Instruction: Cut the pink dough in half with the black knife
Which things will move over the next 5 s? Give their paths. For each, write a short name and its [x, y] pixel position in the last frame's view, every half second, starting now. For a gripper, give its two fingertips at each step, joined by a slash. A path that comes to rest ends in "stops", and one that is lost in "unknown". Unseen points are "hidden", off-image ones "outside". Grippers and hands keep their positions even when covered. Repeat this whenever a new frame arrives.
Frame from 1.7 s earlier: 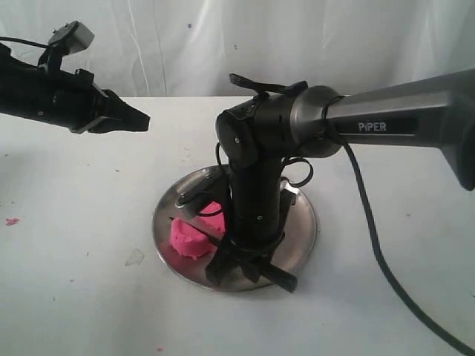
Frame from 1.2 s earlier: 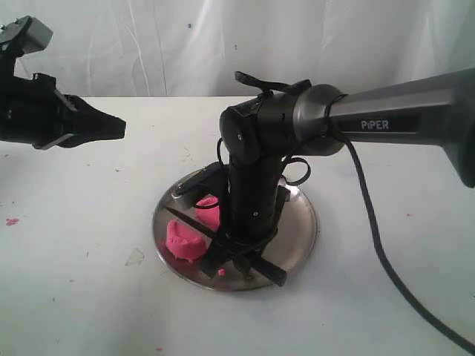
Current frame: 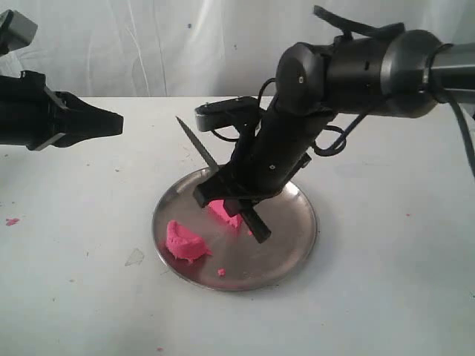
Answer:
black knife: [223, 180] [256, 178] [269, 186] [271, 200] [272, 214] [274, 225] [268, 231] [257, 245] stops
robot's right gripper: [228, 211]/[238, 207] [247, 201]/[257, 203] [258, 205]/[266, 210] [254, 226]/[262, 230] [256, 242]/[263, 247] [256, 246]/[264, 251] [254, 251]/[261, 257] [251, 252]/[266, 263] [257, 220]/[273, 230] [297, 150]/[311, 155] [348, 139]/[348, 139]

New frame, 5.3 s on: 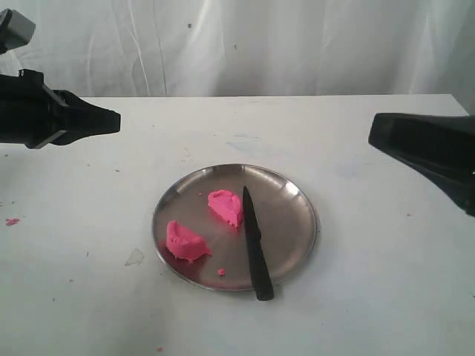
robot's left gripper: [117, 124]/[119, 123] [117, 124]/[119, 123] [117, 124]/[119, 123] [117, 124]/[119, 123] [117, 124]/[119, 123] [117, 124]/[119, 123] [117, 124]/[119, 123] [117, 124]/[119, 123] [109, 119]/[111, 119] [73, 106]/[76, 106] outside
robot's right gripper: [376, 127]/[376, 127] [385, 118]/[385, 118] [396, 93]/[396, 93] [441, 155]/[441, 155] outside outside outside stops

